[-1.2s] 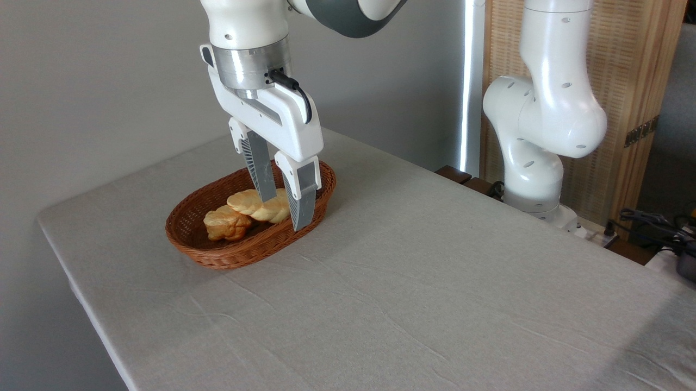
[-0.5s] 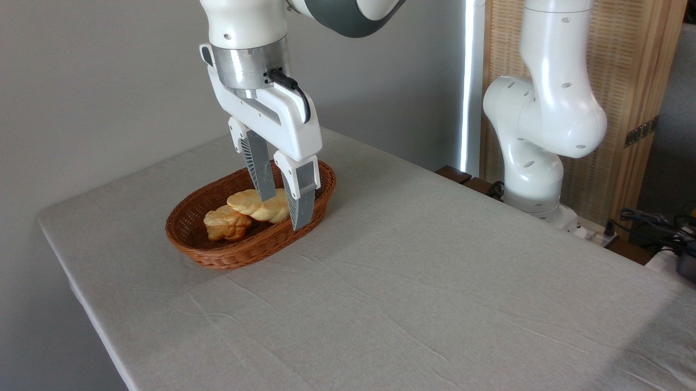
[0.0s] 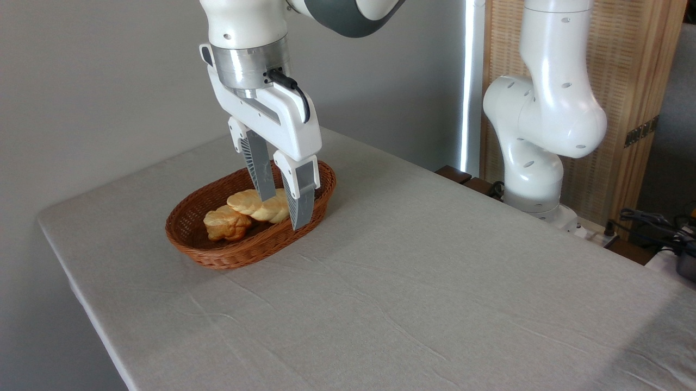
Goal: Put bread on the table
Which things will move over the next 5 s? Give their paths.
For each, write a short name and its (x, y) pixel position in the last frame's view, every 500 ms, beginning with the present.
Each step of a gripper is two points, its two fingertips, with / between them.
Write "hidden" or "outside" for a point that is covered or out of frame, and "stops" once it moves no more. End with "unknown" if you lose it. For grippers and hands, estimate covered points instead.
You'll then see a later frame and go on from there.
long braided bread: (271, 204) (271, 204) (271, 204) (271, 204) (271, 204) (271, 204) (271, 203) (268, 188) (290, 203) (311, 225) (313, 255)
robot gripper: (269, 199)/(301, 228) (269, 199)/(301, 229) (263, 197)/(291, 226) (249, 188)/(271, 217) (242, 187)/(260, 216) (239, 197)/(257, 225) (243, 202)/(252, 215) (242, 183)/(250, 195) (262, 196)/(274, 209) (281, 219)/(296, 232) (284, 230)/(306, 248)

